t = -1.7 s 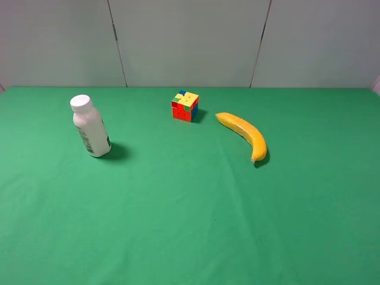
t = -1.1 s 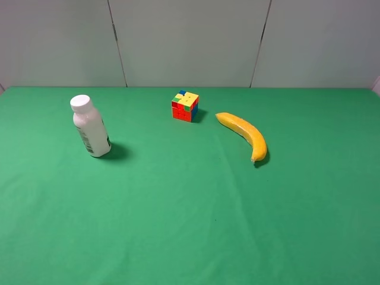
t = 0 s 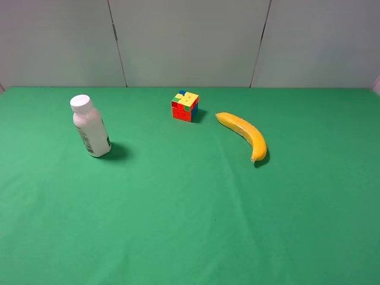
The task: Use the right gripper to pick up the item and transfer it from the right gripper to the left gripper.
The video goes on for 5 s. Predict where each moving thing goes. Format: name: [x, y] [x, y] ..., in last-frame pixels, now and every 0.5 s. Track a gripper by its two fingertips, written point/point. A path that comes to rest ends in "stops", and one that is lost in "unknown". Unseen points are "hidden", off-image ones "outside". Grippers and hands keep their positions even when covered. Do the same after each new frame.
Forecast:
yellow banana: [246, 132] [246, 132] [246, 132] [246, 132] [246, 132] [246, 132] [245, 133] [242, 136] [243, 129] [251, 112] [244, 107]
right gripper: outside [315, 116]/[369, 109] [273, 121]/[316, 114] [250, 133]/[287, 125] [244, 149]/[280, 140] [242, 157]/[277, 147] [248, 158]/[271, 150] [253, 158]/[267, 151] [257, 149]/[272, 143] [266, 134]/[283, 127] [262, 130]/[280, 122]

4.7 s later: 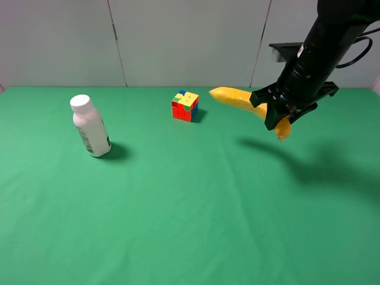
yellow banana: [255, 106] [237, 108] [220, 110] [195, 126] [176, 139] [177, 139] [179, 141] stops
left gripper: outside outside outside outside outside outside outside [59, 168]/[42, 118] [102, 157]/[94, 105] [125, 161]/[120, 108] [145, 179]/[144, 128]
right gripper: [270, 128]/[287, 122] [257, 132]/[276, 123] [245, 135]/[264, 123] [225, 150]/[244, 137] [210, 162]/[229, 147] [211, 163]/[229, 148] [212, 165]/[231, 150] [214, 166]/[232, 151] stops

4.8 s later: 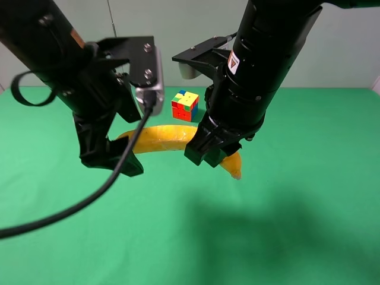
yellow banana: [179, 142] [178, 144] [177, 145] [177, 146] [177, 149] [176, 153] [172, 153] [165, 155] stops
left gripper: [141, 172]/[138, 119] [146, 178]/[145, 133] [142, 170]/[143, 137] [138, 164]/[140, 139] [136, 165]/[138, 141] [135, 167]/[137, 144] [130, 167]/[132, 142] [125, 163]/[126, 138] stops
right gripper: [213, 167]/[232, 152] [212, 169]/[230, 153] [212, 169]/[230, 154] [211, 171]/[230, 155] [208, 174]/[234, 149] [203, 176]/[240, 141] [201, 173]/[245, 131] [238, 134]/[283, 104] [283, 98]/[336, 75] outside outside

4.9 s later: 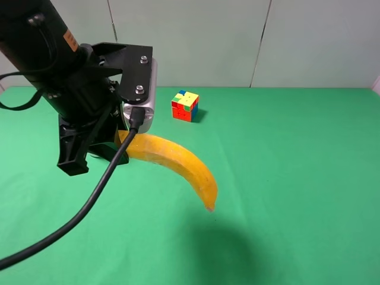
yellow banana: [163, 157] [166, 153] [167, 152] [167, 152] [163, 140] [131, 111] [83, 77] [36, 43] [41, 64] [60, 91] [69, 104]
left gripper: [122, 163]/[123, 138] [126, 160]/[127, 135] [126, 160]/[127, 135] [127, 160]/[128, 135] [120, 150]/[121, 126] [91, 125]/[91, 104] [50, 95]/[50, 79] [9, 65]/[8, 54] [21, 85]/[13, 73] [43, 110]/[35, 99] [53, 121]/[45, 111]

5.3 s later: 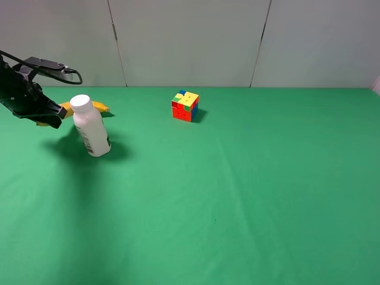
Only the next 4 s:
yellow banana: [73, 110] [73, 113] [72, 120] [71, 124] stops
left gripper: [58, 126]/[50, 116] [59, 127]/[47, 117] [65, 129]/[35, 120] [53, 115]/[18, 106] [26, 88]/[0, 80] outside outside outside outside

